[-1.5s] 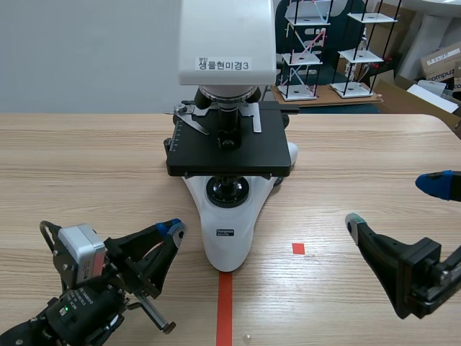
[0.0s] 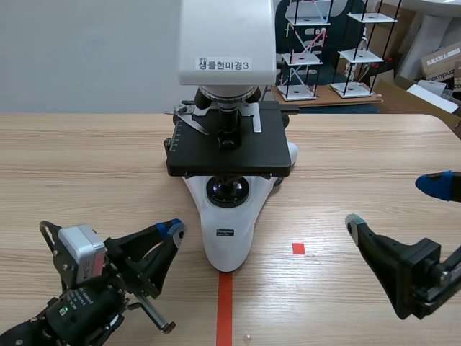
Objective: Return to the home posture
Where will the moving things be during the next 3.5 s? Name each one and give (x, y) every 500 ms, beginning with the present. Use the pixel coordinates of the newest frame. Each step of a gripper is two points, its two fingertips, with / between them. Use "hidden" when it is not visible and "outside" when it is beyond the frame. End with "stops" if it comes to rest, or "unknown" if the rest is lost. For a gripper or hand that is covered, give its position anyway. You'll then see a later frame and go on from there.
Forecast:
robot's left gripper: (182, 229)/(182, 229) (50, 219)/(75, 245) (43, 179)/(75, 229) (31, 167)/(85, 218) stops

